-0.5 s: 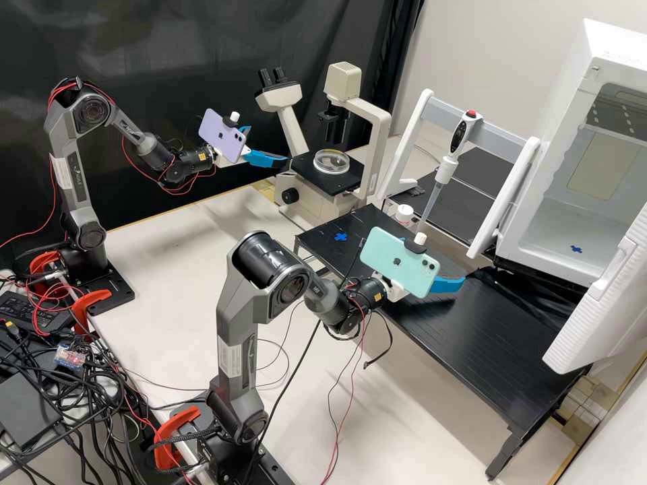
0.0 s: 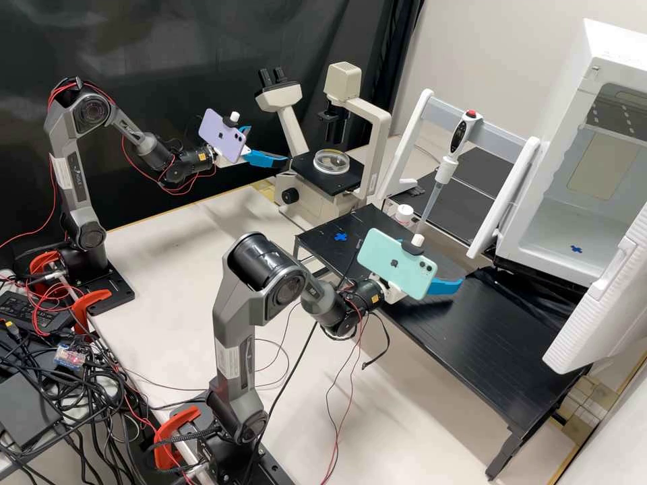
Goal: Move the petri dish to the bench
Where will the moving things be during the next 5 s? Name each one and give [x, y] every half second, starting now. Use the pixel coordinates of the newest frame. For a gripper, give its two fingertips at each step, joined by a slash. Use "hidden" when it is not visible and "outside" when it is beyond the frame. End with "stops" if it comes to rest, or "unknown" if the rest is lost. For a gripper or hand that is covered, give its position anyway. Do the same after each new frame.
robot's right gripper: [461, 282]/[411, 247] [422, 245]/[368, 217] [368, 186]/[310, 174] [357, 165]/[303, 158] [355, 159]/[305, 149] [365, 172]/[318, 158] [358, 172]/[311, 159] [357, 175]/[312, 162] [352, 174]/[321, 165] [351, 178]/[321, 169] [351, 179]/[320, 170]

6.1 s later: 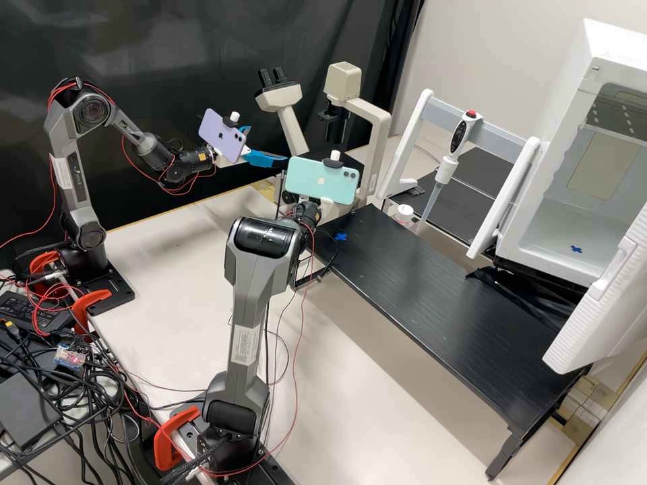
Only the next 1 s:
robot's right gripper: [354, 184]/[319, 173] [368, 225]/[333, 213] [368, 237]/[332, 224]

